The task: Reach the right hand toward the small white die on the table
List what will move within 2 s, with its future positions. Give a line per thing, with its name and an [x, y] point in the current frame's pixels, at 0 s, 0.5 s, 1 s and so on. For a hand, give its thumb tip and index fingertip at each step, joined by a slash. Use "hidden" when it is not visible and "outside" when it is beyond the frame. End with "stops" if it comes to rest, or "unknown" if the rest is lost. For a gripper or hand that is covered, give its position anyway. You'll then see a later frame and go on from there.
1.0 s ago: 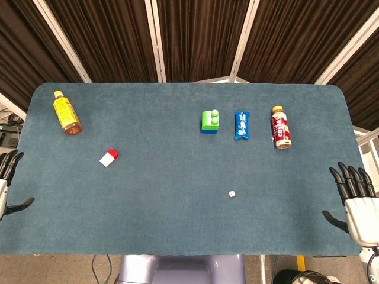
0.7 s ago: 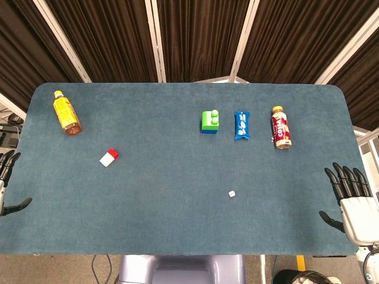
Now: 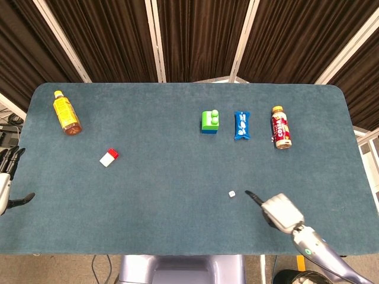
right robot hand: [264, 214]/[246, 191] [251, 213]/[234, 194] [252, 211]/[234, 193] [250, 211]/[233, 192] [246, 220]/[227, 202]

